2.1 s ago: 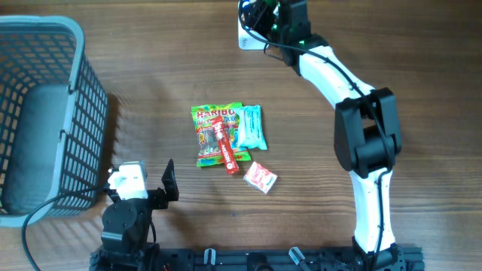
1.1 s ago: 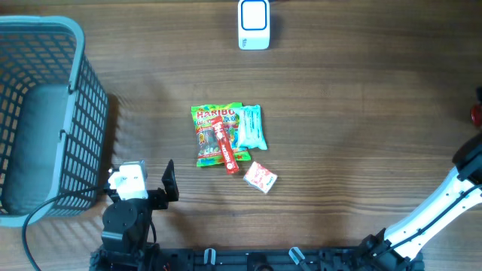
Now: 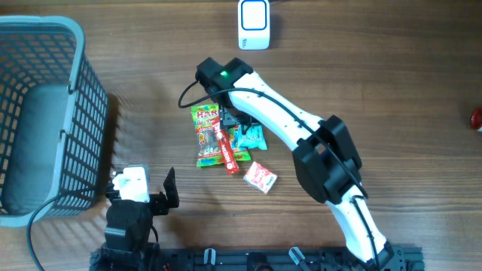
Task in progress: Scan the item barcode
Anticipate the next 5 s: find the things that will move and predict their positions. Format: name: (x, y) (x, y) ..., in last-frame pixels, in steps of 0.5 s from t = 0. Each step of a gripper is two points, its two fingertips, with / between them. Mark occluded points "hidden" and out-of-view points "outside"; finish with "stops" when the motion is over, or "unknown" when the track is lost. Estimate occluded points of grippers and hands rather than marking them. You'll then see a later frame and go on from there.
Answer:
teal wipes packet: (250, 128) (258, 129) (226, 103) (211, 93) (218, 72) hidden (252, 8) (388, 64) (461, 94) stops
robot's right gripper: (237, 123)/(269, 120) (265, 130)/(269, 129) (219, 108)/(221, 109) (203, 97)/(205, 100) (214, 62)/(217, 62) outside (256, 9)/(260, 8) (446, 36)/(451, 37) (434, 42)/(470, 63) (213, 117)/(244, 106) (221, 141)/(239, 129)

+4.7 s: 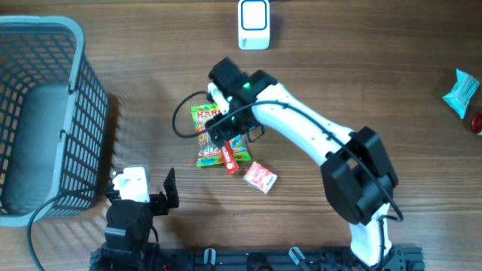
red Nescafe stick sachet: (224, 145) (224, 145) (233, 129) (241, 113) (266, 102) (252, 62) (245, 33) (326, 63) (413, 101) (433, 112) (433, 112)
robot's right gripper: (214, 141)/(240, 126) (224, 141)/(235, 133) (261, 131)/(262, 131) (245, 117)/(245, 118) (268, 111)/(268, 111) (251, 60)/(251, 61) (243, 21)/(243, 21) (268, 39)/(268, 39) (432, 101)/(439, 108) (312, 50)/(349, 60) (202, 140)/(233, 124)

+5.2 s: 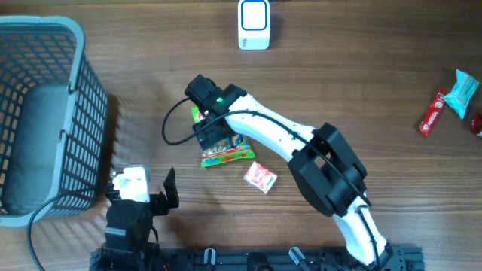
green Haribo candy bag: (222, 133) (223, 132) (242, 123) (268, 69) (277, 5) (300, 23) (354, 44) (416, 65) (441, 73) stops
robot's right gripper: (207, 140)/(237, 125) (217, 135)/(218, 135) (238, 125)/(238, 126) (272, 73)/(273, 73) outside (284, 18)/(285, 18) (442, 59)/(443, 60) (369, 39)/(398, 61) (235, 159)/(261, 156) (239, 178)/(256, 183) (238, 170)/(259, 179)

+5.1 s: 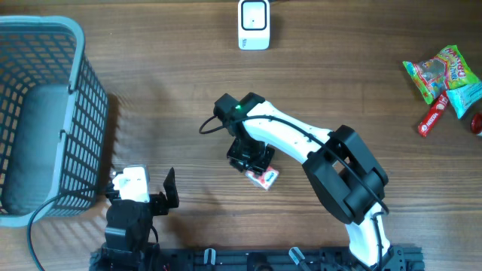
small pink and white pack: (262, 175) (258, 162) (254, 149) (265, 154) (264, 154) hidden hidden (294, 132) (277, 109) (253, 77) (236, 1)
robot's right gripper: (245, 171)/(257, 176) (247, 149)/(257, 142) (230, 125)/(231, 125) (253, 168)/(253, 168) (229, 157)/(229, 157) (304, 142)/(304, 142) (286, 109)/(319, 107) (294, 129)/(303, 128) (276, 130)/(278, 132) (257, 85)/(257, 87) outside

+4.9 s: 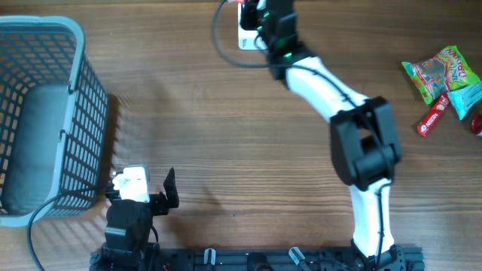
small pink and white pack: (236, 1) hidden (404, 93) (459, 135) hidden (459, 135) stops
robot's left gripper: (131, 173)/(171, 171) (131, 173)/(171, 171) (131, 173)/(171, 171) (131, 173)/(171, 171) (131, 173)/(171, 171) (131, 173)/(171, 171) (131, 173)/(171, 171) (131, 173)/(171, 171) (121, 146)/(162, 142) (127, 144)/(168, 144) (130, 144)/(170, 144)
robot's right gripper: outside (268, 7)/(271, 7) (441, 102)/(444, 104) (419, 54)/(452, 78) (379, 60)/(417, 70) (371, 136)/(430, 118) (344, 137)/(389, 128) (340, 141)/(382, 135) stops

